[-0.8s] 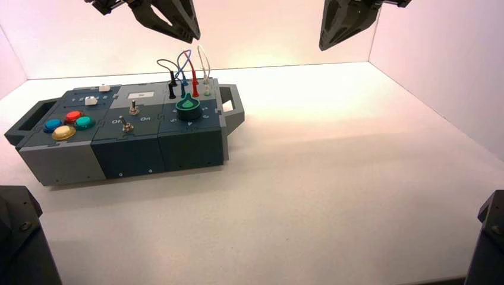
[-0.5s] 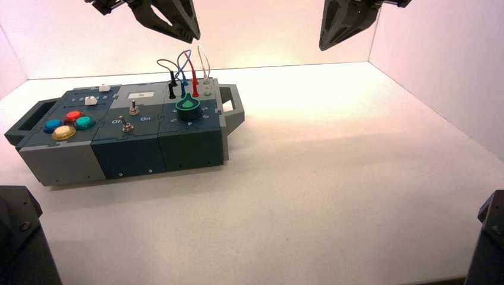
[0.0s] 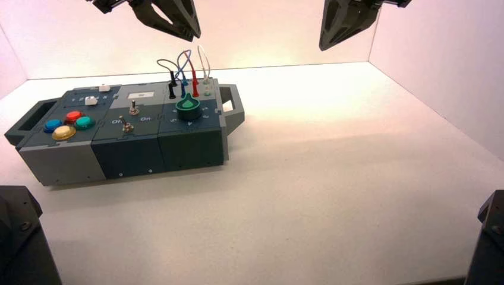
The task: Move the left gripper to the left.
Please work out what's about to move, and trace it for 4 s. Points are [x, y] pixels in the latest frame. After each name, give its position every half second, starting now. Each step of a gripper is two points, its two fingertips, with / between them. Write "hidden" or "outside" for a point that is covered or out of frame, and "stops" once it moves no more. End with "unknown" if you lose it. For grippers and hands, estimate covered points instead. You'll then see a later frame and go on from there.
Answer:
robot's left gripper: [181, 40]/[195, 35] [157, 35]/[170, 31] [93, 8]/[107, 5] [23, 3]/[40, 1] outside stops

